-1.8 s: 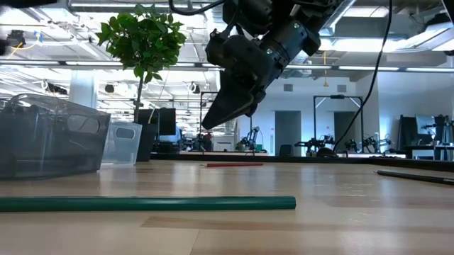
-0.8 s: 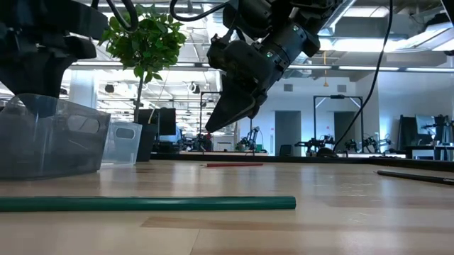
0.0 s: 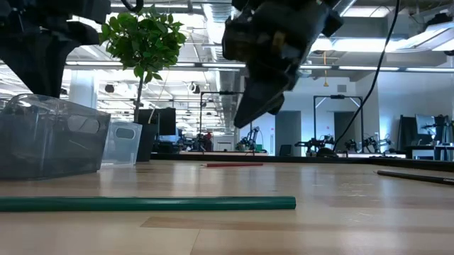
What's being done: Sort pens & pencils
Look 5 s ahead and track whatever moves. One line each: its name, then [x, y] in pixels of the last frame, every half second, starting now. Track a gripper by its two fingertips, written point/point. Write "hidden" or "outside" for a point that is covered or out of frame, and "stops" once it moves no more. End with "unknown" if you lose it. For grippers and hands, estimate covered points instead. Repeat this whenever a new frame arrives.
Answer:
robot's left gripper: [53, 99]/[46, 100] [71, 92]/[42, 85] [97, 42]/[52, 10] [80, 104]/[34, 96] [79, 101]/[32, 88] [70, 137]/[20, 137] [67, 135]/[12, 131] [70, 134]/[16, 128] [71, 133]/[17, 128] [70, 134]/[16, 128] [68, 134]/[13, 129]
robot's right gripper: [240, 123]/[239, 126] [278, 114]/[274, 120] [283, 88]/[278, 99] [310, 73]/[299, 86] [285, 57]/[277, 71] [274, 73]/[265, 89] [301, 184]/[271, 185] [297, 209]/[279, 200] [304, 213]/[288, 205] [301, 211]/[287, 204] outside/[289, 247]

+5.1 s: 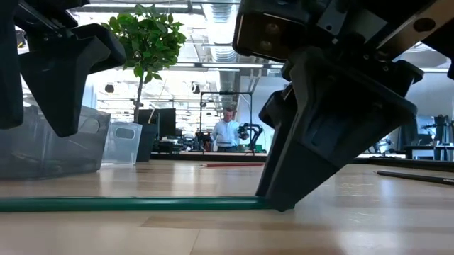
robot's left gripper: [68, 134]/[13, 129] [67, 135]/[13, 130] [66, 136]/[12, 131] [66, 136]/[13, 131] [66, 136]/[14, 131] [65, 136]/[14, 131] [65, 136]/[13, 131] [55, 135]/outside [43, 137]/outside [74, 134]/[2, 127] [83, 107]/outside
robot's right gripper: outside/[292, 248] outside/[304, 253] outside/[319, 254] outside/[321, 250] [326, 254]/[323, 252] [325, 254]/[323, 252] [324, 253]/[323, 252] [320, 253]/[317, 251] [316, 252]/[313, 250] [310, 249]/[307, 247] [307, 248]/[304, 245]

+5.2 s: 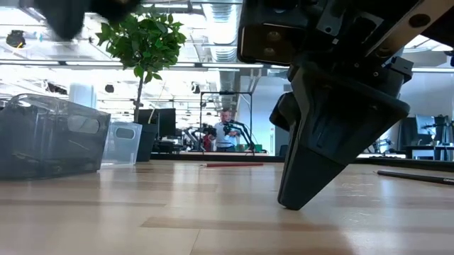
robot's left gripper: [69, 39]/outside outside stops
robot's right gripper: [305, 245]/[302, 243] [284, 235]/[282, 233] [263, 227]/[263, 226] [243, 217]/[244, 217] [229, 209]/[230, 210] [227, 208]/[229, 209] [226, 206]/[228, 207] stops

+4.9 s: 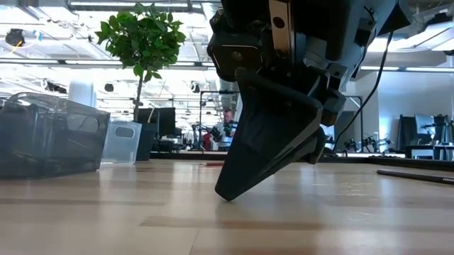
robot's left gripper: outside outside outside outside outside [114, 58]/[114, 58] [120, 113]/[120, 113] [104, 142]/[104, 142] [99, 149]/[99, 149] [102, 135]/[96, 135] [161, 96]/[162, 92]
robot's right gripper: [224, 204]/[226, 205] [224, 204]/[226, 205] [223, 202]/[225, 202] [224, 202]/[226, 203] [210, 192]/[212, 192] [200, 183]/[202, 183] [206, 186]/[208, 186] [210, 187]/[211, 187] [213, 190]/[214, 190] [232, 182]/[232, 181] [251, 129]/[251, 128]

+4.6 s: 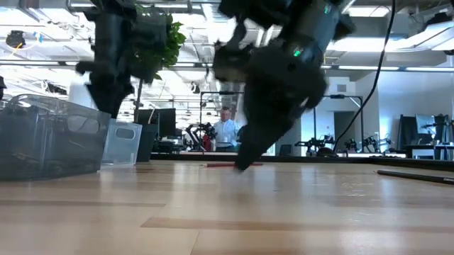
robot's left gripper: [112, 125]/[106, 124] [170, 91]/[171, 87] [192, 80]/[194, 75] [210, 124]/[215, 125] [219, 124]/[225, 125] [219, 134]/[224, 136] [223, 133]/[228, 134] [203, 139]/[209, 142] [206, 146]/[212, 149] stops
robot's right gripper: [237, 170]/[237, 170] [256, 128]/[256, 128] [265, 124]/[264, 124] [265, 125]/[263, 124] [263, 124]/[259, 122] [257, 120]/[254, 118] [261, 141]/[257, 139] [253, 154]/[250, 151] [260, 158]/[256, 155] [258, 157]/[255, 155] [261, 166]/[258, 163]

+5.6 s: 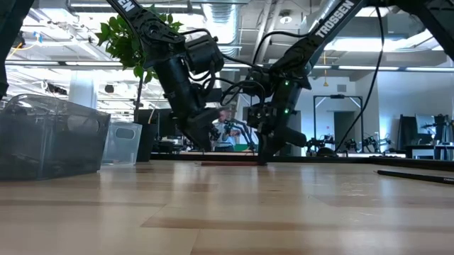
red pencil: [231, 164] [226, 165] [223, 166] [217, 167] [211, 168] stops
robot's left gripper: [202, 148]/[208, 151] [204, 154]/[208, 155] [195, 159]/[199, 161] [184, 163]/[186, 165] [170, 166]/[172, 169] [158, 171]/[159, 174] [160, 172]/[159, 175] [157, 174]/[157, 174] [156, 174]/[156, 174] [161, 174]/[161, 174] [165, 170]/[165, 170]
robot's right gripper: [264, 168]/[263, 167] [262, 171]/[261, 170] [264, 175]/[262, 175] [261, 180]/[260, 180] [259, 181]/[258, 180] [256, 180]/[255, 180] [256, 180]/[255, 180] [256, 180]/[255, 180] [255, 179]/[253, 178] [257, 180]/[255, 179] [253, 173]/[251, 172]

